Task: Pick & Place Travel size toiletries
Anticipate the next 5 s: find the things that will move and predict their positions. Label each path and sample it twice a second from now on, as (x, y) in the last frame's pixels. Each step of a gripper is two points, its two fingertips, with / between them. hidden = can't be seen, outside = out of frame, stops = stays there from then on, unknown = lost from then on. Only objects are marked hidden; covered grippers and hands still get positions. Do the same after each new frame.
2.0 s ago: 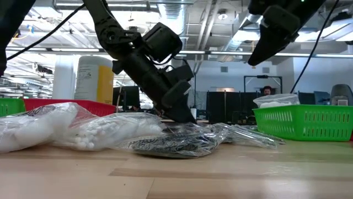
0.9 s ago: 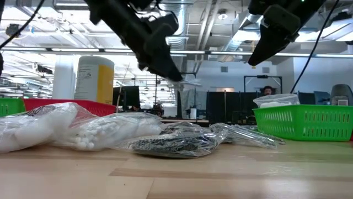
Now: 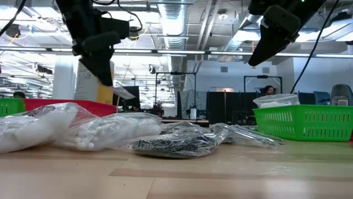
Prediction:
small flat clear packet: (121, 92) (98, 99) (80, 104) hidden hidden hidden hidden hidden hidden hidden hidden
robot's left gripper: (109, 86)/(110, 86) (85, 90)/(86, 91) (74, 103)/(76, 103) (79, 106)/(84, 106) (110, 75)/(114, 72) (131, 56)/(134, 52) stops
robot's right gripper: (249, 65)/(251, 66) (249, 66)/(251, 66) (249, 65)/(250, 65) (247, 66)/(249, 66) (242, 74)/(245, 74) (245, 88)/(249, 87) (254, 107)/(259, 105) (265, 121)/(271, 118) (256, 124)/(264, 123) (258, 128)/(265, 127) (251, 129)/(257, 130)

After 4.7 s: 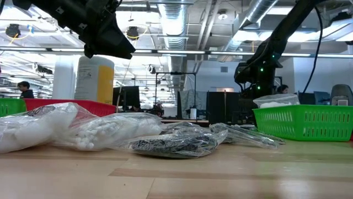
round hand mirror in plastic bag: (238, 128) (237, 128) (236, 127) (229, 123) (234, 127) (235, 128) (235, 128) (235, 128) (234, 124) (230, 114) (212, 77)
robot's left gripper: (132, 56)/(135, 52) (132, 56)/(135, 52) (132, 57)/(135, 52) (132, 57)/(135, 52) (133, 55)/(136, 50) (136, 50)/(139, 44) (136, 50)/(139, 44) (136, 50)/(139, 44) (136, 50)/(139, 45) (137, 49)/(139, 44) (151, 45)/(155, 39)
robot's right gripper: (258, 131)/(265, 130) (246, 129)/(252, 130) (244, 129)/(244, 129) (234, 118)/(234, 118) (224, 90)/(224, 90) (225, 99)/(226, 100) (236, 118)/(241, 119) (239, 128)/(245, 129) (243, 130)/(243, 130) (237, 118)/(237, 118) (215, 80)/(215, 80)

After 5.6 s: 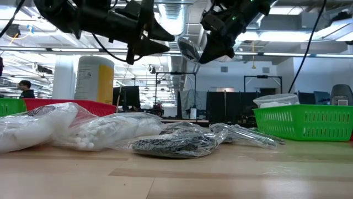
round hand mirror in plastic bag: (197, 53) (190, 50) (186, 51) (182, 51) (179, 51) (148, 57) (118, 63) (88, 71) (61, 72) (37, 75) (26, 84)
robot's left gripper: (170, 48)/(175, 39) (171, 45)/(176, 34) (170, 46)/(175, 37) (173, 41)/(173, 40) (170, 50)/(171, 49) (145, 49)/(146, 48) (109, 53)/(109, 52) (83, 63)/(84, 62) (60, 60)/(61, 60) (35, 63)/(35, 63) (27, 73)/(25, 74)
robot's right gripper: (200, 63)/(200, 63) (193, 61)/(193, 61) (188, 56)/(188, 56) (186, 53)/(186, 53) (191, 58)/(194, 61) (206, 71)/(210, 75) stops

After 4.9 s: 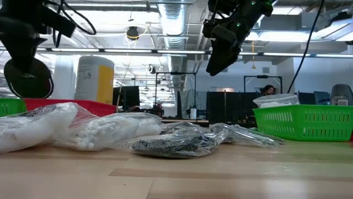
round hand mirror in plastic bag: (28, 81) (20, 95) (8, 98) (6, 102) stops
slim clear packet with metal tool: (261, 135) (261, 135) (261, 135) (261, 135) (261, 135) (261, 135) (261, 135) (261, 135) (261, 135) (259, 133) (219, 103)
robot's left gripper: (27, 72)/(26, 72) (27, 73)/(23, 75) (40, 68)/(36, 72) (50, 70)/(48, 73) (93, 64)/(92, 61) (121, 47)/(121, 43) (125, 45)/(126, 41) (125, 46)/(126, 42) (125, 52)/(125, 49) (126, 51)/(127, 47) (133, 45)/(135, 41)
robot's right gripper: (207, 73)/(210, 76) (207, 73)/(210, 76) (207, 72)/(210, 75) (211, 71)/(212, 75) (228, 72)/(224, 76) (243, 87)/(234, 89) (250, 126)/(237, 122) (256, 131)/(241, 127) (254, 139)/(245, 136) (247, 135)/(245, 134) (209, 103)/(207, 103)

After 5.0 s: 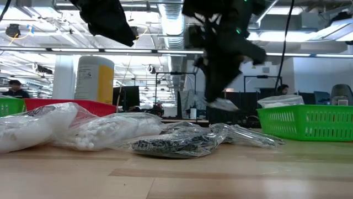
slim clear packet with metal tool: (219, 103) (169, 62) (156, 42) (145, 24) (145, 12) (153, 6) (153, 3) (153, 4) (154, 10) (139, 28) (101, 59)
robot's left gripper: (133, 45)/(135, 41) (139, 37)/(142, 34) (139, 35)/(142, 32) (140, 33)/(142, 31) (146, 25)/(149, 21) (154, 13)/(156, 9) (158, 5)/outside (160, 4)/(161, 1) (157, 14)/(157, 12) (142, 31)/(142, 30) (105, 60)/(105, 59)
robot's right gripper: (209, 103)/(207, 103) (163, 60)/(162, 60) (150, 38)/(150, 39) (140, 18)/(140, 19) (139, 4)/(139, 5) outside outside outside outside/(145, 1) (169, 22)/(167, 25) (191, 42)/(189, 45)

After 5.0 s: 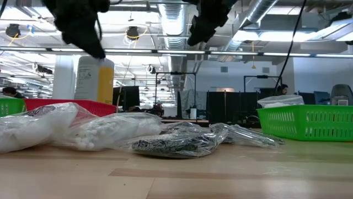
slim clear packet with metal tool: (101, 59) (76, 96) (76, 101) hidden hidden hidden hidden hidden hidden hidden hidden
robot's left gripper: (105, 60)/(105, 59) (80, 96)/(82, 95) (79, 99)/(81, 98) (78, 99)/(81, 98) (98, 92)/(101, 89) (120, 78)/(122, 73) (124, 74)/(126, 69) (127, 71)/(129, 65) (129, 70)/(130, 64) stops
robot's right gripper: (191, 42)/(189, 45) (203, 49)/(202, 52) (211, 70)/(209, 72) (207, 67)/(206, 70) (206, 69)/(204, 72) (233, 100)/(230, 102) (247, 109)/(244, 111) (259, 127)/(256, 128) (252, 128)/(250, 129) (256, 145)/(249, 143) (255, 149)/(253, 148)

